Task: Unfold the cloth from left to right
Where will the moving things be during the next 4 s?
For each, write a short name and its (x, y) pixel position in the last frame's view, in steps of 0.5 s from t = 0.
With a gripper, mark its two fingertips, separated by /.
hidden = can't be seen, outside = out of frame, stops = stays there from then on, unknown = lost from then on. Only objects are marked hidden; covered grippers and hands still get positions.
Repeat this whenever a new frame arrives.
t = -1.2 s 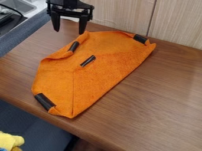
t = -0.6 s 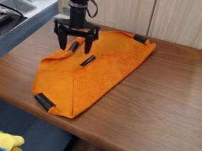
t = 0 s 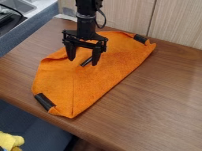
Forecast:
orange cloth with black taped corners: (88, 70) (88, 70) (88, 70) (87, 70) (87, 69) (88, 70) (95, 73) (100, 77) (102, 78)
black robot gripper: (71, 61)/(94, 66) (70, 61)/(93, 66) (72, 64)/(90, 68) (76, 66)/(85, 68) (79, 66)/(84, 68) (100, 60)/(104, 62) (122, 78)/(127, 80) (132, 93)/(139, 96) (128, 96)/(144, 102)

